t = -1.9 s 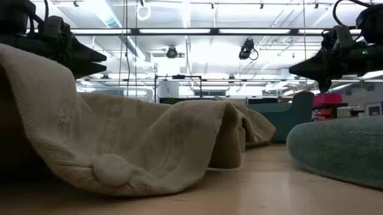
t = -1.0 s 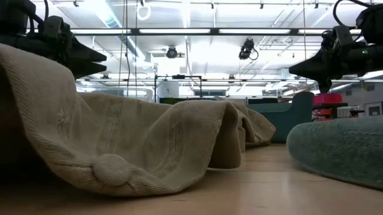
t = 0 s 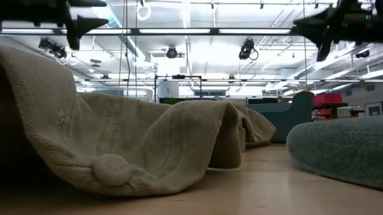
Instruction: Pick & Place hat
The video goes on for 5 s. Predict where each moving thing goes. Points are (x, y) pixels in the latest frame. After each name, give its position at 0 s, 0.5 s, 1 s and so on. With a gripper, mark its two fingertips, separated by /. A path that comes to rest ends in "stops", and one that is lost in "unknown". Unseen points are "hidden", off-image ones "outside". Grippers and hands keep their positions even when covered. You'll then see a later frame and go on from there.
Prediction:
tan baseball cap: (232, 122) (232, 122) (232, 122) (231, 123) (231, 93) (251, 75) (260, 83) (258, 105) (257, 120) stops
robot's left gripper: (110, 20)/(109, 4) outside outside outside outside outside outside outside outside outside (111, 27)/(106, 2)
robot's right gripper: (292, 23)/(291, 28) outside/(258, 9) (240, 56)/(228, 63) (239, 126)/(227, 121) (230, 99)/(230, 99) (246, 45)/(246, 45) (257, 85)/(257, 85) (250, 107)/(249, 107) (253, 109)/(247, 105) (258, 66)/(252, 63) (249, 18)/(242, 27)

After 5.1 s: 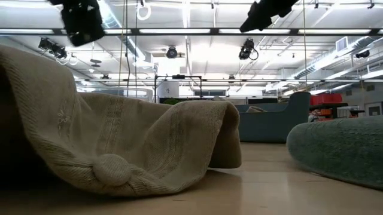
tan baseball cap: (111, 131) (111, 131) (111, 131) (112, 131) (122, 132) (193, 128) (238, 99) (234, 64) (232, 51) stops
dark green baseball cap: (342, 150) (342, 150) (342, 150) (342, 150) (342, 150) (346, 150) (351, 150) stops
robot's left gripper: (102, 40)/(96, 14) (101, 107)/(107, 96) (104, 123)/(114, 110) (96, 133)/(107, 117) (90, 131)/(97, 116) (125, 86)/(125, 85) (166, 54)/(166, 53) (173, 25)/(173, 25) (174, 18)/(174, 17) (174, 17)/(174, 16) (173, 29)/(174, 18)
robot's right gripper: (248, 22)/(241, 30) (246, 26)/(240, 34) (246, 26)/(240, 34) (248, 28)/(242, 36) (248, 28)/(242, 36) (248, 28)/(242, 36) (249, 22)/(241, 31) outside (248, 16)/(233, 14) (220, 39)/(210, 31) (220, 41)/(220, 40)

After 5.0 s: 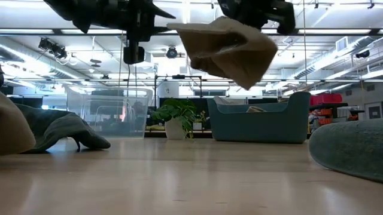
tan baseball cap: (230, 51) (264, 64) (271, 91) (268, 108) (267, 114) stops
tan baseball cap: (12, 127) (12, 127) (12, 127) (12, 127) (12, 127) (12, 127) (12, 127) (12, 127) (13, 127) (43, 92) (124, 50)
robot's left gripper: (173, 29)/(174, 18) (175, 42)/(178, 21) (175, 41)/(177, 22) (175, 42)/(178, 23) (174, 39)/(177, 20) (164, 5)/outside outside outside outside outside (123, 42)/(125, 40)
robot's right gripper: (220, 41)/(220, 40) (254, 56)/(254, 56) (260, 82)/(260, 82) (260, 106)/(259, 106) (266, 104)/(260, 101) (253, 45)/(249, 46) (241, 1)/(236, 7) outside/(221, 8) outside/(206, 9) outside outside

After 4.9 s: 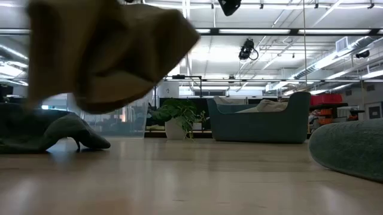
tan baseball cap: (105, 51) (200, 49) (206, 57) (225, 54) (255, 58) (256, 79) (251, 99) stops
dark green baseball cap: (45, 129) (45, 129) (45, 129) (45, 129) (45, 129) (45, 129) (45, 129) (45, 129) (45, 129) (47, 126) (51, 119)
robot's left gripper: (100, 39)/(101, 38) (177, 41)/(178, 40) (189, 38)/(190, 36) (187, 49)/(195, 38) (186, 47)/(195, 34) (186, 50)/(196, 39) (186, 51)/(196, 40) (181, 41)/(191, 29) (127, 24)/(133, 15) (68, 90)/(67, 87) (38, 129)/(35, 132)
robot's right gripper: outside (196, 6)/(190, 20) (196, 42)/(193, 46) (208, 62)/(207, 62) (247, 48)/(247, 48) (247, 77)/(247, 77) (241, 98)/(240, 98) (247, 85)/(242, 82) (256, 21)/(251, 26) (248, 20)/(240, 29) (242, 38)/(232, 47)

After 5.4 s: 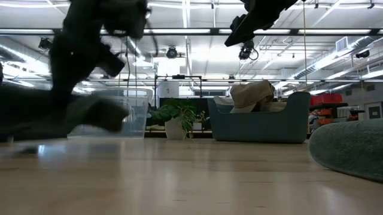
dark green baseball cap: (54, 113) (125, 55) (133, 60) (121, 83) (114, 116) (109, 121) stops
robot's left gripper: (60, 108)/(60, 108) (122, 44)/(122, 44) (120, 54)/(121, 54) (109, 76)/(110, 76) (107, 104)/(111, 104) (116, 76)/(124, 77) (147, 18)/(149, 13) (135, 11)/(135, 1) (137, 21)/(135, 6) stops
robot's right gripper: (236, 34)/(227, 44) (233, 32)/(224, 41) (233, 32)/(224, 41) (233, 32)/(224, 41) (233, 32)/(224, 41) (234, 29)/(224, 37) outside/(289, 13) outside outside outside outside

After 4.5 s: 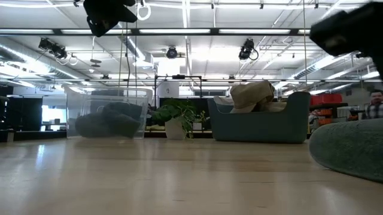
dark green baseball cap: (353, 149) (348, 152) (282, 77) (233, 41) (219, 41) (210, 45) (194, 46) (176, 46) (152, 60) (127, 75) (108, 86)
robot's left gripper: (136, 20)/(133, 5) (135, 21)/(132, 6) (133, 19)/outside (159, 21)/(163, 5) (164, 31)/(168, 18) (165, 35)/(168, 20) (167, 18)/(168, 17) (140, 17)/(141, 16) (106, 40)/(107, 40) (110, 39)/(110, 39) (106, 62)/(107, 61)
robot's right gripper: outside outside (303, 10)/(302, 10) (205, 7)/(205, 7) (201, 12)/(201, 12) (196, 8)/(196, 8) (197, 18)/(193, 15) (209, 29)/(208, 25) (206, 32)/(207, 31) (204, 35)/(206, 34) (203, 39)/(205, 38)

